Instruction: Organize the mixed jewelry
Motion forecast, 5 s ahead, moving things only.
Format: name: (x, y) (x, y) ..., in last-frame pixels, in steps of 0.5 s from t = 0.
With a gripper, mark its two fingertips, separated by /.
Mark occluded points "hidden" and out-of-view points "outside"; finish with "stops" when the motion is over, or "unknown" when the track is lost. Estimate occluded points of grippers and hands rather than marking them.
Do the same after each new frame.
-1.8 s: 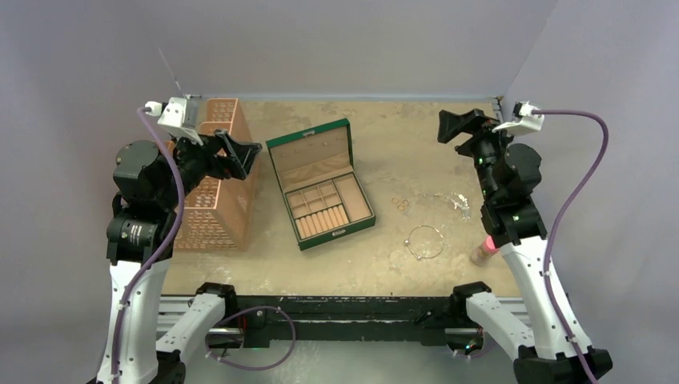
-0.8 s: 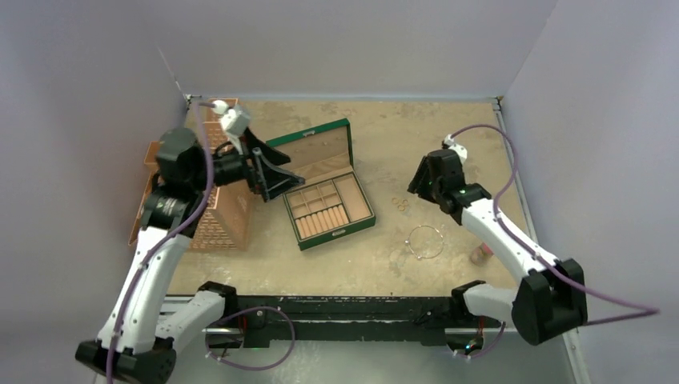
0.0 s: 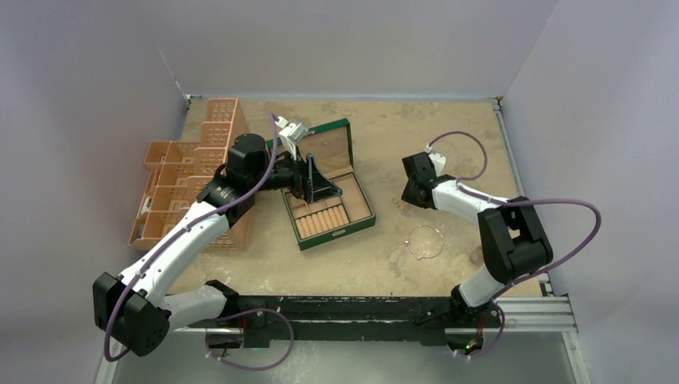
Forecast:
small gold ring: (404, 203) (404, 203) (404, 203) (404, 203) (388, 173) (376, 158) (368, 170) (360, 178) stops
robot's left gripper: (329, 182)/(341, 191) (328, 181)/(341, 190) (327, 181)/(341, 189) (326, 183)/(340, 190) (331, 190)/(344, 189) (349, 185)/(356, 176) (360, 184)/(359, 174) (359, 180)/(353, 171) stops
robot's right gripper: (409, 197)/(413, 199) (402, 197)/(406, 198) (404, 198)/(406, 198) (405, 198)/(405, 198) (391, 170)/(391, 170) (378, 156)/(378, 156) (371, 169)/(371, 169) (360, 178)/(360, 178) (357, 176)/(357, 176) stops

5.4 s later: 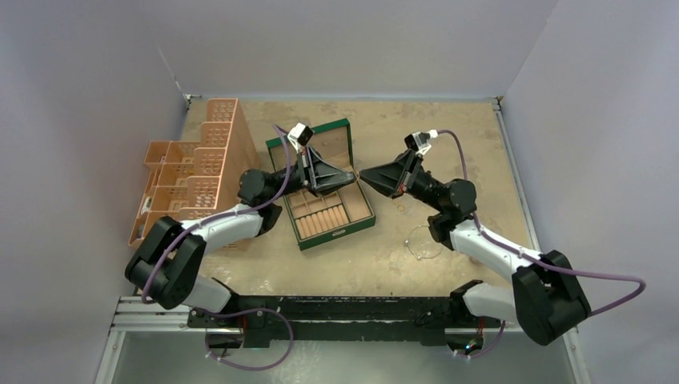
small gold ring: (358, 175) (356, 174) (357, 176) (357, 176) (356, 175) (352, 180) (338, 198) (335, 211) (337, 215) hidden hidden
robot's left gripper: (354, 176)/(354, 175) (354, 174)/(354, 174) (354, 177)/(354, 176) (355, 176)/(355, 176) (355, 176)/(355, 176) (341, 184)/(347, 174) (303, 202)/(321, 197) (295, 201)/(315, 197) stops
robot's right gripper: (360, 172)/(358, 173) (361, 169)/(359, 173) (358, 168)/(359, 170) (359, 169)/(360, 170) (359, 172)/(359, 172) (358, 173)/(358, 173) (337, 203)/(337, 203) (338, 207)/(338, 207) (337, 212)/(337, 212) (336, 215)/(336, 215) (331, 215)/(337, 214)

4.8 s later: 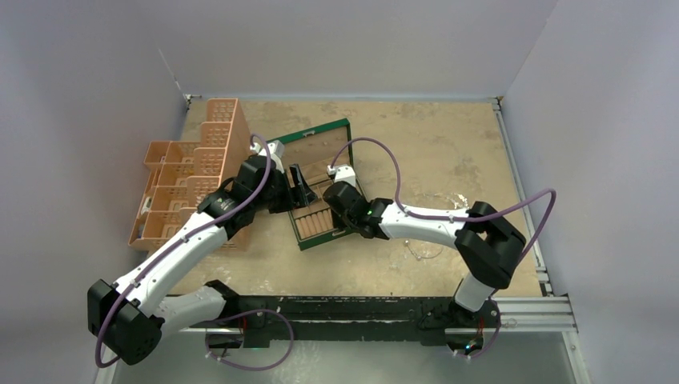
small gold ring: hidden hidden (401, 208) (401, 208) (401, 208) (401, 208) (401, 208) (373, 202) (345, 197) (339, 197) (337, 197)
robot's left gripper: (296, 201)/(316, 197) (296, 201)/(316, 197) (307, 198)/(325, 197) (312, 198)/(328, 198) (312, 199)/(328, 199) (311, 198)/(327, 198) (312, 199)/(328, 198) (328, 203)/(344, 199) (331, 204)/(341, 198) (336, 197)/(339, 195) (336, 197)/(337, 196)
robot's right gripper: (335, 215)/(336, 215) (331, 210)/(338, 209) (388, 185)/(392, 186) (406, 201)/(408, 202) (403, 202)/(407, 203) (404, 206)/(407, 206) (405, 205)/(405, 205) (392, 179)/(392, 179) (347, 193)/(347, 193) (340, 196)/(340, 196) (339, 196)/(339, 196)

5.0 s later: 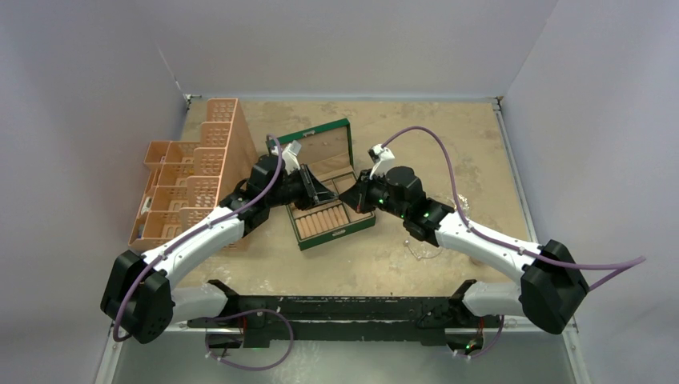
robot's left gripper: (336, 197)/(337, 196) (334, 197)/(334, 197) (331, 192)/(332, 192) (326, 192)/(326, 192) (327, 196)/(327, 196) (327, 199)/(327, 199) (327, 198)/(327, 198) (327, 198)/(327, 198) (327, 197)/(327, 196) (302, 197)/(313, 195) (283, 191)/(304, 193)

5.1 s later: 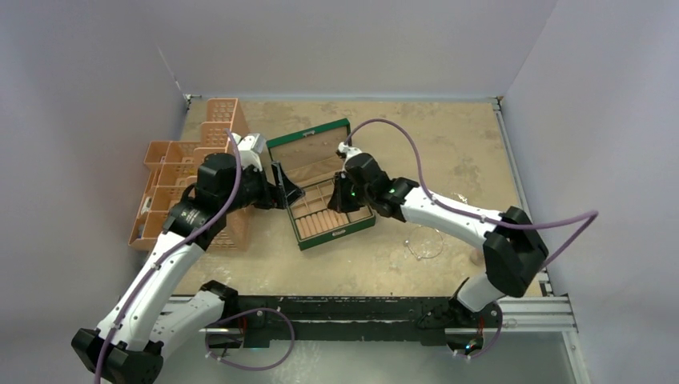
robot's right gripper: (330, 205)/(330, 205) (333, 213)/(333, 213) (334, 215)/(334, 215) (331, 217)/(331, 217) (330, 218)/(330, 218) (325, 218)/(332, 215) (327, 197)/(334, 195) (387, 178)/(395, 180) (388, 194)/(393, 195) stops

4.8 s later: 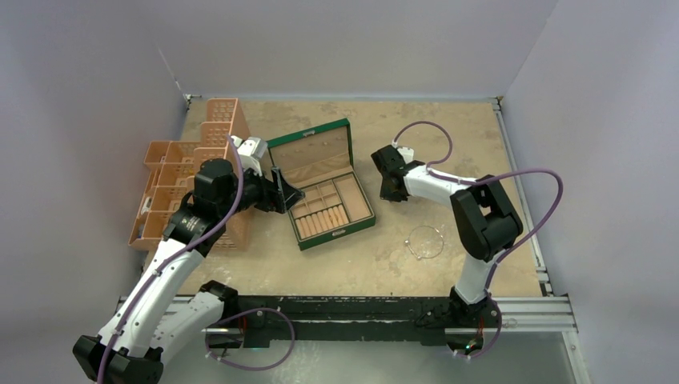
small gold ring: (395, 200) (381, 188) (354, 164) (347, 170) (344, 171) (345, 174) (348, 181) stops
robot's left gripper: (283, 187)/(304, 193) (288, 188)/(307, 193) (314, 180)/(323, 175) (337, 171)/(335, 159) (343, 173)/(334, 161) (347, 176)/(340, 169) (348, 176)/(343, 173) (351, 182)/(344, 179) stops
robot's right gripper: (392, 197)/(392, 197) (385, 183)/(385, 183) (357, 160)/(357, 160) (348, 168)/(348, 168) (347, 167)/(347, 167) (347, 172)/(347, 172) (349, 182)/(349, 182) (352, 181)/(352, 181) (352, 181)/(352, 181) (352, 182)/(352, 182) (357, 183)/(350, 184)

